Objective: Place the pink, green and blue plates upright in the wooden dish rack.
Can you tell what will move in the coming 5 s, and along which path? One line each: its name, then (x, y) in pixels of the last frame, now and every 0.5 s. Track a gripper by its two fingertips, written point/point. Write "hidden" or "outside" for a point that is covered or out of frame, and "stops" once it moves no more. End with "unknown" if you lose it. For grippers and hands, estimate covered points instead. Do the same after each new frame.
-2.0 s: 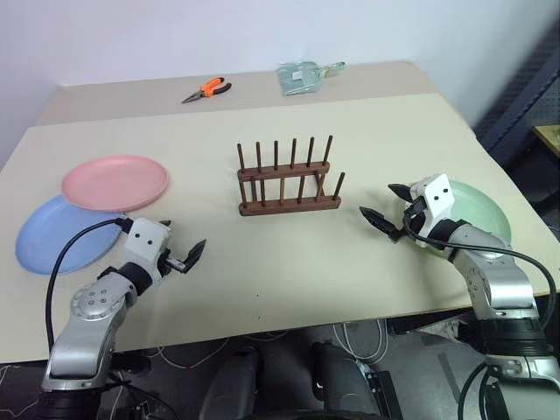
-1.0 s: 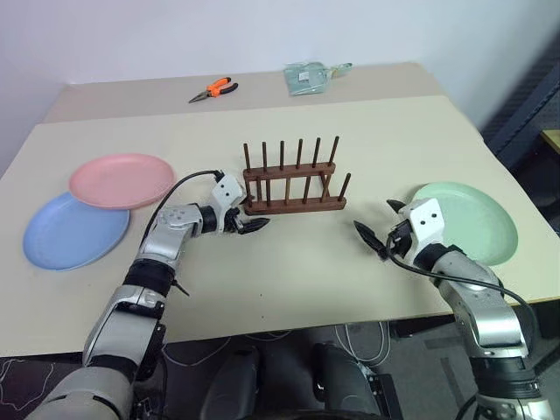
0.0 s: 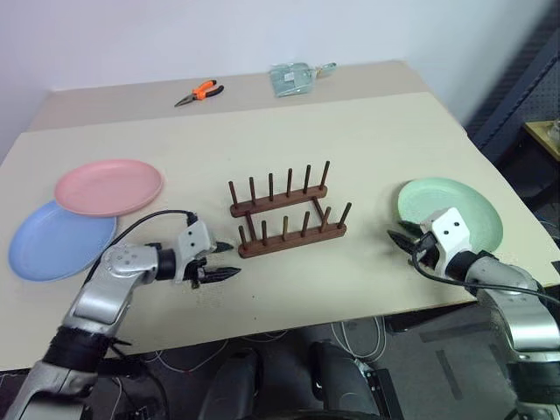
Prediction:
wooden dish rack: (288, 215) (300, 211) (290, 188) (291, 183) stops
pink plate: (109, 187) (126, 179) (116, 185) (116, 184) (119, 181) (116, 156) (244, 99) (291, 112) (285, 126) (290, 119) (300, 109)
green plate: (450, 219) (466, 225) (455, 221) (456, 221) (459, 225) stops
blue plate: (62, 238) (80, 226) (70, 234) (70, 232) stops
left gripper: (235, 247)/(242, 270) (268, 260)/(271, 263) (251, 223)/(255, 226) (163, 190)/(202, 198) (79, 186)/(85, 198) (89, 186)/(95, 190) (193, 97)/(197, 101) (241, 90)/(245, 93) (236, 104)/(240, 106) (239, 98)/(244, 100) (241, 118)/(251, 121)
right gripper: (387, 230)/(398, 221) (342, 235)/(346, 232) (332, 216)/(335, 214) (304, 233)/(326, 200) (292, 234)/(312, 200) (298, 225)/(320, 192) (285, 173)/(303, 129) (292, 159)/(297, 141) (307, 157)/(321, 122) (298, 174)/(302, 160) (300, 168)/(301, 162)

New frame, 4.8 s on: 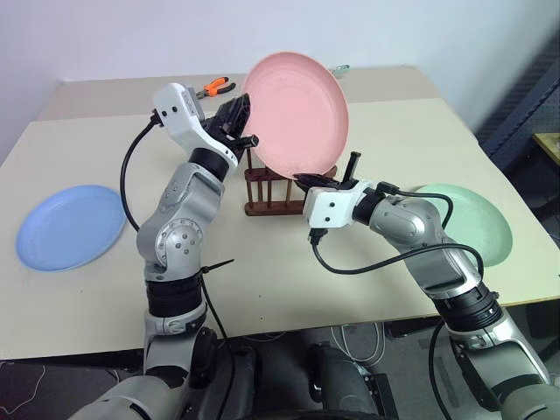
pink plate: (294, 116) (309, 97) (325, 78) (334, 114) (344, 145) (342, 150) (342, 150) (347, 150) (338, 150) stops
green plate: (459, 225) (459, 225) (459, 225) (461, 226) (463, 226) (462, 224) (465, 203) (394, 26) (326, 94) (295, 139) (293, 150)
left gripper: (242, 95)/(248, 94) (240, 151)/(255, 163) (239, 207)/(262, 232) (258, 223)/(280, 252) (265, 226)/(289, 258) (287, 226)/(310, 262) (286, 224)/(308, 260) (254, 201)/(284, 228) (250, 202)/(281, 229) (247, 204)/(279, 231) (99, 206)/(167, 194)
right gripper: (294, 181)/(293, 175) (310, 149)/(312, 144) (326, 116)/(331, 112) (342, 137)/(354, 125) (360, 158)/(381, 137) (400, 241)/(425, 219) (431, 211)/(436, 206) (409, 0)/(417, 0) (329, 65)/(335, 63) (290, 76)/(313, 74) (237, 137)/(254, 98)

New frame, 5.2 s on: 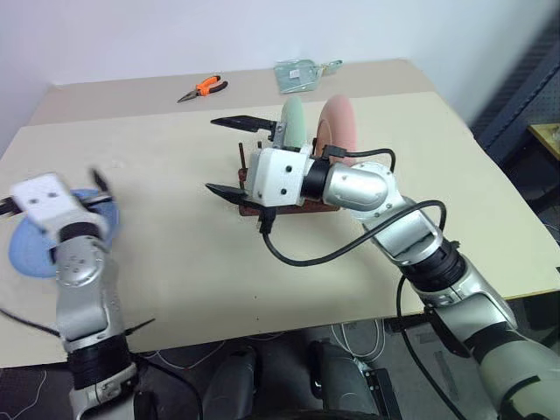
green plate: (293, 150) (293, 150) (293, 150) (293, 150) (293, 150) (299, 151) (296, 151) (293, 150) (304, 150) (315, 150) (314, 150)
blue plate: (64, 234) (62, 231) (107, 138) (195, 69) (221, 72) hidden hidden (253, 122) (253, 138) (251, 151) (251, 151)
left gripper: (0, 207)/(93, 169) (42, 252)/(64, 248) (56, 158)/(62, 161) (128, 73)/(134, 71) (140, 84)/(172, 66) (7, 124)/(59, 111) (78, 159)/(124, 154) (149, 193)/(188, 198) (176, 203)/(213, 212) (193, 208)/(229, 220) (244, 217)/(273, 241)
right gripper: (205, 184)/(210, 121) (208, 202)/(213, 146) (216, 197)/(222, 142) (219, 163)/(219, 109) (219, 142)/(216, 134) (230, 0)/(237, 0) (236, 39)/(242, 37) (242, 78)/(247, 75) (258, 63)/(272, 56) (279, 12)/(309, 0) (336, 169)/(338, 165)

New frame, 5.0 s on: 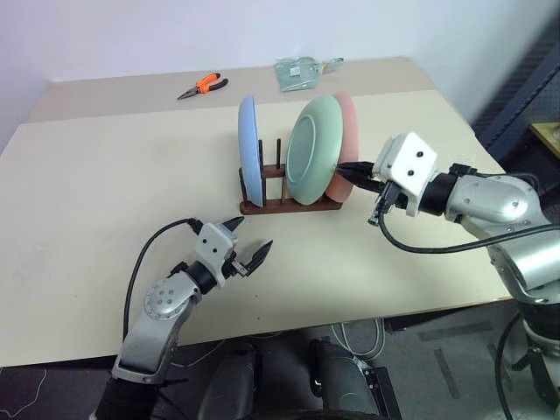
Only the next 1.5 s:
green plate: (314, 150) (315, 150) (313, 150) (300, 150)
right gripper: (336, 169)/(338, 165) (334, 185)/(336, 180) (326, 191)/(328, 186) (312, 182)/(313, 177)

